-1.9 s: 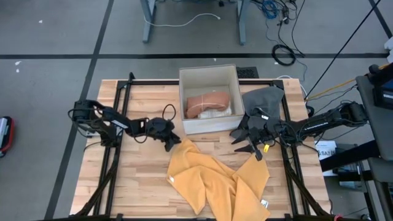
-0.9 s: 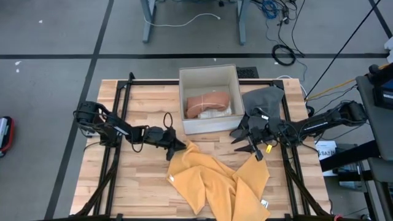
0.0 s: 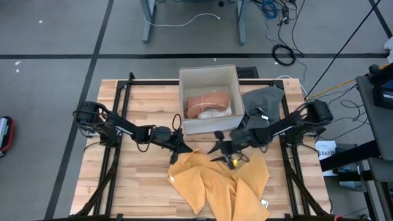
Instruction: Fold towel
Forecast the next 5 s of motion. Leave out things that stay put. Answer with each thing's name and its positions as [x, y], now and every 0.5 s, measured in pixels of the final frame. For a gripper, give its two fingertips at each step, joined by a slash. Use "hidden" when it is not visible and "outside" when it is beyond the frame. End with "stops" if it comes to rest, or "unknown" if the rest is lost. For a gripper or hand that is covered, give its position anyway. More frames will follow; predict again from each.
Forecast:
orange towel: [220, 182] [220, 182] [221, 182] [222, 181] [223, 181] [224, 176] [229, 172] [233, 169] stops
robot's left gripper: [192, 152]/[192, 152] [192, 154]/[192, 154] [192, 154]/[192, 154] [192, 154]/[192, 154] [194, 151]/[193, 153] [198, 141]/[197, 149] [197, 144]/[196, 150] [196, 147]/[195, 152] [196, 147]/[195, 153] [201, 147]/[200, 151] [204, 148]/[204, 150]
robot's right gripper: [210, 160]/[208, 154] [199, 153]/[198, 147] [193, 154]/[192, 147] [192, 153]/[191, 151] [197, 151]/[197, 151] [210, 140]/[210, 140] [228, 123]/[228, 123] [235, 115]/[235, 115] stops

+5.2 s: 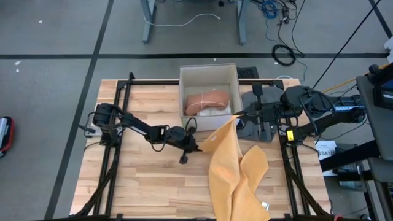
orange towel: [235, 168] [229, 165] [222, 150] [221, 129] [219, 118] [213, 121] [211, 141] [209, 147] stops
robot's left gripper: [202, 151]/[202, 151] [195, 151]/[195, 151] [174, 123]/[174, 123] [159, 92]/[159, 92] [145, 69]/[145, 69] [141, 75]/[141, 75] [159, 128]/[159, 128] [168, 111]/[168, 111] [171, 115]/[171, 115] [169, 131]/[169, 131] [168, 121]/[168, 121]
robot's right gripper: [233, 115]/[233, 115] [239, 115]/[239, 115] [258, 109]/[258, 109] [285, 93]/[285, 93] [300, 74]/[300, 74] [298, 86]/[298, 86] [284, 126]/[284, 126] [258, 121]/[258, 121] [261, 115]/[261, 115] [248, 137]/[248, 137] [247, 128]/[247, 128]

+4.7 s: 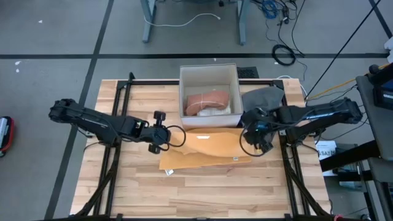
robot's left gripper: [169, 131]/[169, 131] [166, 122]/[166, 122] [167, 124]/[167, 124] [170, 138]/[170, 138] [171, 147]/[171, 147] [171, 151]/[171, 151] [170, 157]/[170, 157] stops
robot's right gripper: [246, 138]/[246, 138] [248, 125]/[248, 125] [249, 133]/[249, 133] [247, 144]/[247, 144] [245, 148]/[245, 148] [238, 152]/[238, 152] [244, 154]/[244, 154] [247, 158]/[246, 158] [245, 162]/[244, 158] stops

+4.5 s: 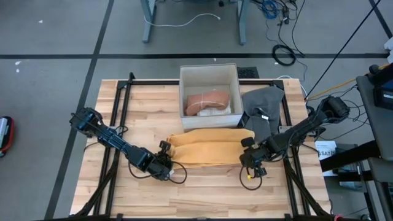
robot's left gripper: [170, 158]/[170, 158] [170, 158]/[170, 158] [170, 158]/[170, 158] [169, 163]/[168, 168] [168, 160]/[167, 164] [167, 159]/[165, 163] [167, 156]/[166, 159] stops

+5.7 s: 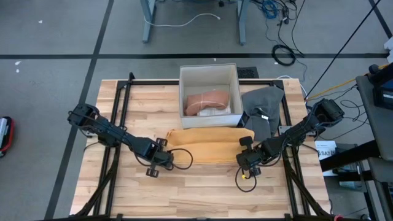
orange towel: [209, 145] [209, 145] [209, 145] [209, 145] [209, 145] [209, 145] [209, 145] [209, 148] [213, 161] [216, 156] [220, 152]
robot's left gripper: [162, 161]/[162, 161] [163, 162]/[163, 162] [163, 163]/[163, 165] [165, 160]/[163, 166] [166, 161]/[164, 166] [165, 160]/[164, 164] [167, 157]/[167, 158] [166, 153]/[166, 153] [169, 138]/[169, 138] [165, 132]/[165, 132] [167, 136]/[167, 136]
robot's right gripper: [241, 158]/[241, 158] [241, 158]/[241, 158] [241, 158]/[241, 158] [241, 158]/[241, 158] [241, 158]/[241, 158] [241, 158]/[241, 158] [240, 159]/[240, 159] [238, 162]/[238, 162] [248, 156]/[248, 156] [269, 129]/[269, 129] [266, 139]/[266, 139]

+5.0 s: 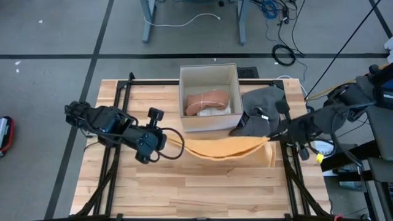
orange towel: [220, 152] [221, 146] [217, 147] [214, 165] stops
robot's left gripper: [167, 136]/[167, 136] [169, 116]/[169, 116] [167, 143]/[167, 143] [174, 173]/[174, 173] [170, 171]/[170, 173] [165, 180]/[165, 182] [167, 177]/[167, 179] [166, 174]/[166, 176] [168, 172]/[168, 174] [169, 172]/[168, 174] [168, 179]/[168, 179]
robot's right gripper: [266, 139]/[266, 139] [263, 123]/[263, 123] [263, 157]/[262, 155] [253, 187]/[249, 180] [228, 178]/[225, 172] [220, 189]/[217, 184] [229, 189]/[227, 184] [237, 208]/[232, 199] [237, 215]/[231, 205] [234, 209]/[232, 204] [235, 207]/[235, 207]

